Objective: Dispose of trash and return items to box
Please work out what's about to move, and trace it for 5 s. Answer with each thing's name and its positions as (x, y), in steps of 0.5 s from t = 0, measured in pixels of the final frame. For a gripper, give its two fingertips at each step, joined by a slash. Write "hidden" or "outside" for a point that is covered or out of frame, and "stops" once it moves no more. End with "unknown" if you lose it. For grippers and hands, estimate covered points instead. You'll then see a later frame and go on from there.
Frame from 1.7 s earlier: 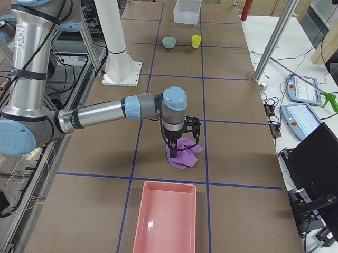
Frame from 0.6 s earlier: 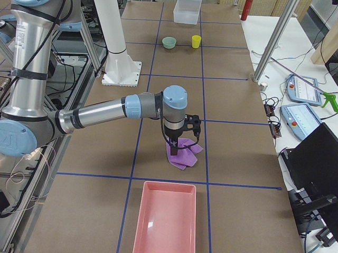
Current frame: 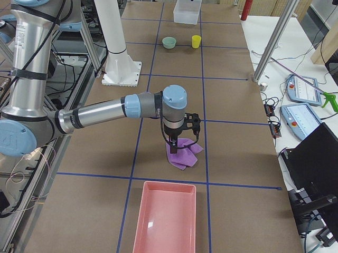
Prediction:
pale green bowl: (169, 43) (169, 43) (169, 43) (169, 43) (169, 43) (169, 43) (172, 35) (176, 27) (180, 18) (191, 6) (192, 6)
robot's left gripper: (194, 0)/(191, 4) (192, 10)/(190, 13) (183, 21)/(181, 25) (174, 30)/(172, 35) (172, 37)/(170, 42) (171, 40)/(170, 44) (171, 43)/(170, 44) (173, 37)/(173, 37) (181, 19)/(181, 19) (192, 6)/(192, 6) (194, 5)/(194, 6)
robot's right gripper: (172, 135)/(173, 152) (172, 136)/(173, 153) (173, 137)/(173, 154) (174, 141)/(175, 158) (175, 145)/(176, 162) (174, 146)/(176, 163) (174, 146)/(176, 163) (175, 145)/(176, 162) (175, 145)/(177, 162) (175, 144)/(176, 161) (176, 142)/(177, 157)

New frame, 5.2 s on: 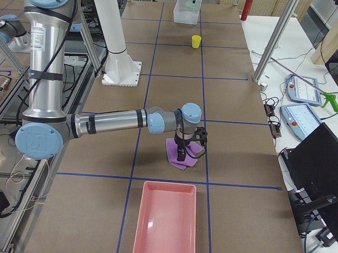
purple cloth: (183, 153) (183, 153) (183, 153) (184, 152) (185, 150) (186, 148) (181, 171) (175, 196) (170, 220) (168, 222) (166, 223)
pale green bowl: (192, 6) (192, 6) (192, 6) (192, 8) (191, 11) (191, 15) stops
robot's left gripper: (193, 6)/(193, 6) (193, 6)/(193, 6) (193, 6)/(193, 6) (193, 6)/(192, 7) (197, 0)/(195, 3) (198, 5)/(198, 8) (196, 16)/(197, 19) (197, 22)/(198, 26) (196, 28)/(197, 33) (196, 36)/(197, 41) (196, 39)/(196, 42)
robot's right gripper: (178, 145)/(179, 160) (186, 147)/(188, 162) (188, 141)/(190, 155) (186, 140)/(188, 153) (186, 144)/(187, 152) (189, 142)/(190, 142) (191, 156)/(191, 157) (177, 196)/(178, 196) (174, 197)/(178, 210) (185, 158)/(187, 175) (187, 143)/(189, 159)

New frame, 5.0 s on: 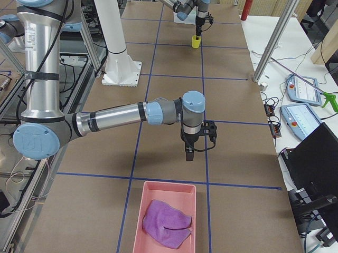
yellow cup: (196, 42) (196, 41) hidden hidden hidden hidden (190, 4) (189, 5) stops
robot's left gripper: (196, 39)/(196, 42) (198, 35)/(198, 35) (201, 11)/(201, 11) outside outside (189, 2)/(189, 2) (189, 4)/(189, 4) (189, 6)/(189, 6) (189, 6)/(189, 7) (195, 1)/(194, 4) outside
robot's right gripper: (187, 144)/(189, 160) (188, 137)/(189, 153) (188, 127)/(188, 142) (184, 119)/(184, 133) (184, 116)/(184, 130) (184, 116)/(184, 129) (184, 116)/(184, 129) (183, 116)/(184, 129) (183, 116)/(184, 129) (184, 115)/(184, 129) (183, 123)/(183, 138)

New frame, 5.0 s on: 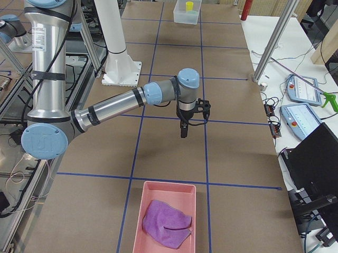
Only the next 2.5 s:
robot's left gripper: outside outside/(193, 1) outside/(191, 1) outside/(190, 3) stops
robot's right gripper: (184, 122)/(184, 136) (180, 138)/(181, 154) (180, 143)/(181, 159) (179, 140)/(180, 157) (177, 139)/(178, 156) (177, 141)/(177, 158)

